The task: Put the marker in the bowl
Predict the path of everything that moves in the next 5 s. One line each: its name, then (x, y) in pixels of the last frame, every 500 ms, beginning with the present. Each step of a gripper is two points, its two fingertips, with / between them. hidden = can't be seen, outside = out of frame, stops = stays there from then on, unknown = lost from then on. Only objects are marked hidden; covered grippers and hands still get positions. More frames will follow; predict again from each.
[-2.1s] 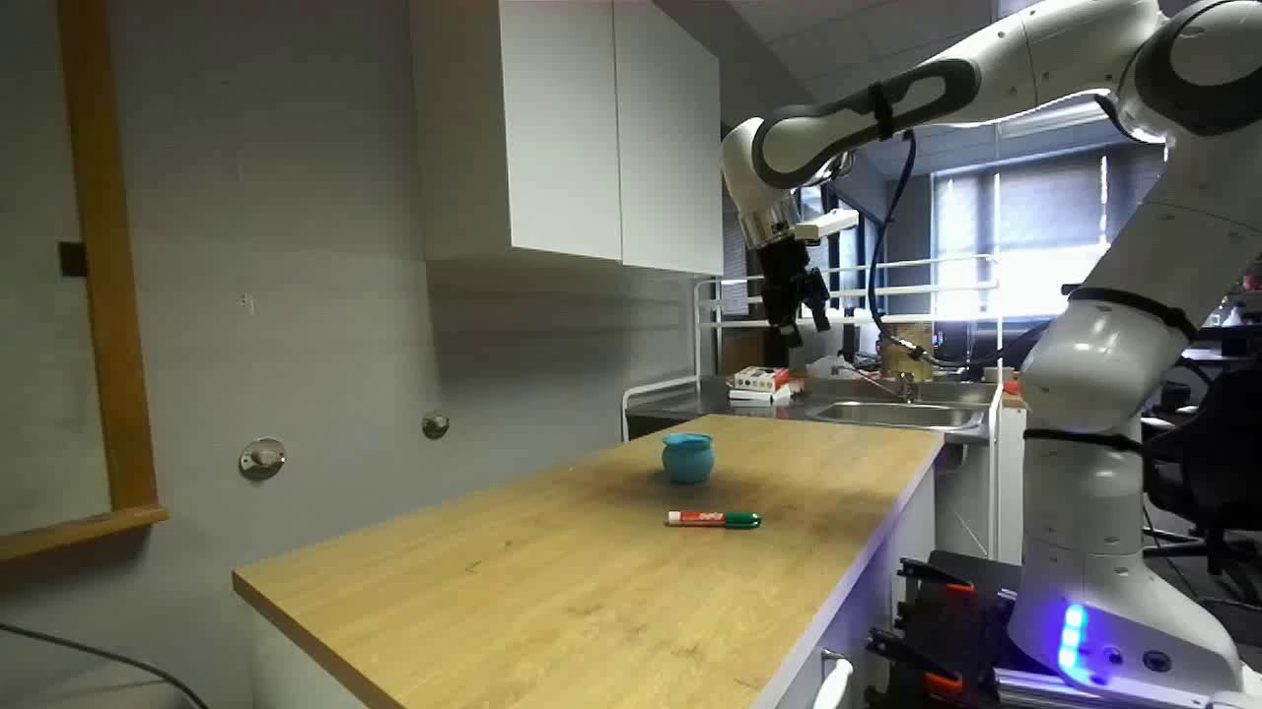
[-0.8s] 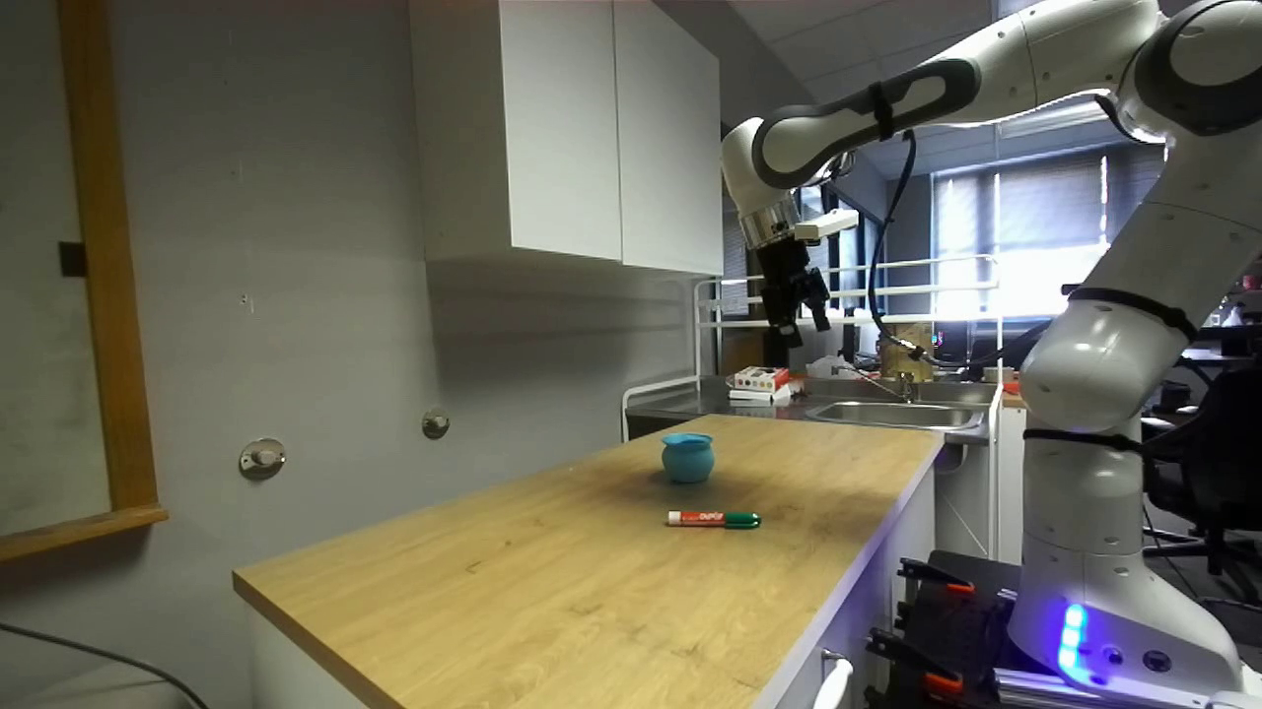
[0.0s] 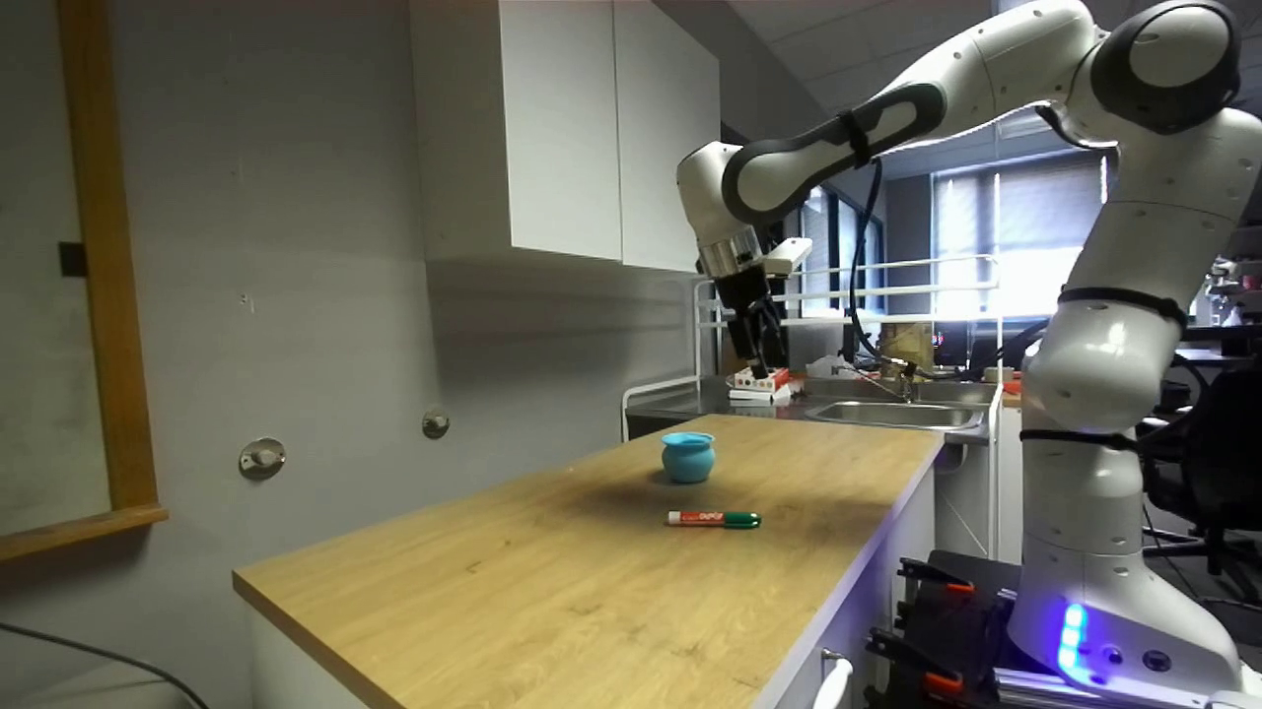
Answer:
gripper: (777, 352)/(763, 374) (722, 404)/(719, 428) (703, 457)/(707, 480) (704, 492)/(711, 513) (699, 490)/(711, 515) (701, 462)/(717, 489) (702, 473)/(720, 499) (705, 490)/(727, 517) (706, 508)/(731, 536) (707, 518)/(722, 536) (705, 518)/(711, 524)

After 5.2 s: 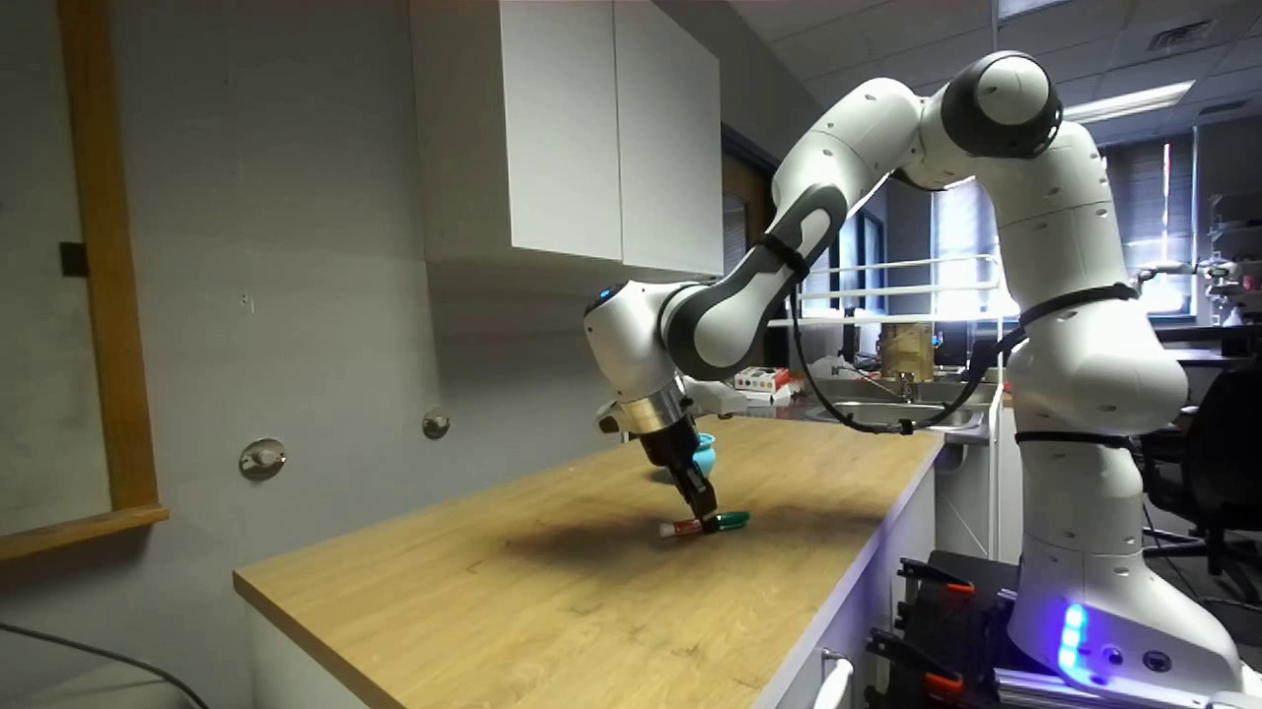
marker with green cap: (704, 524) (708, 479) (712, 433) (707, 411) (703, 390) (690, 387) (679, 391) (673, 401) (674, 426) (677, 439) (679, 442)
gripper: (705, 518)/(711, 524) (703, 486)/(706, 492) (712, 432)/(711, 438) (711, 409)/(705, 414) (705, 383)/(698, 388) (694, 379)/(686, 383) (685, 392)/(677, 395) (680, 395)/(671, 398) (679, 420)/(670, 424) (682, 419)/(657, 431) (685, 412)/(646, 430)

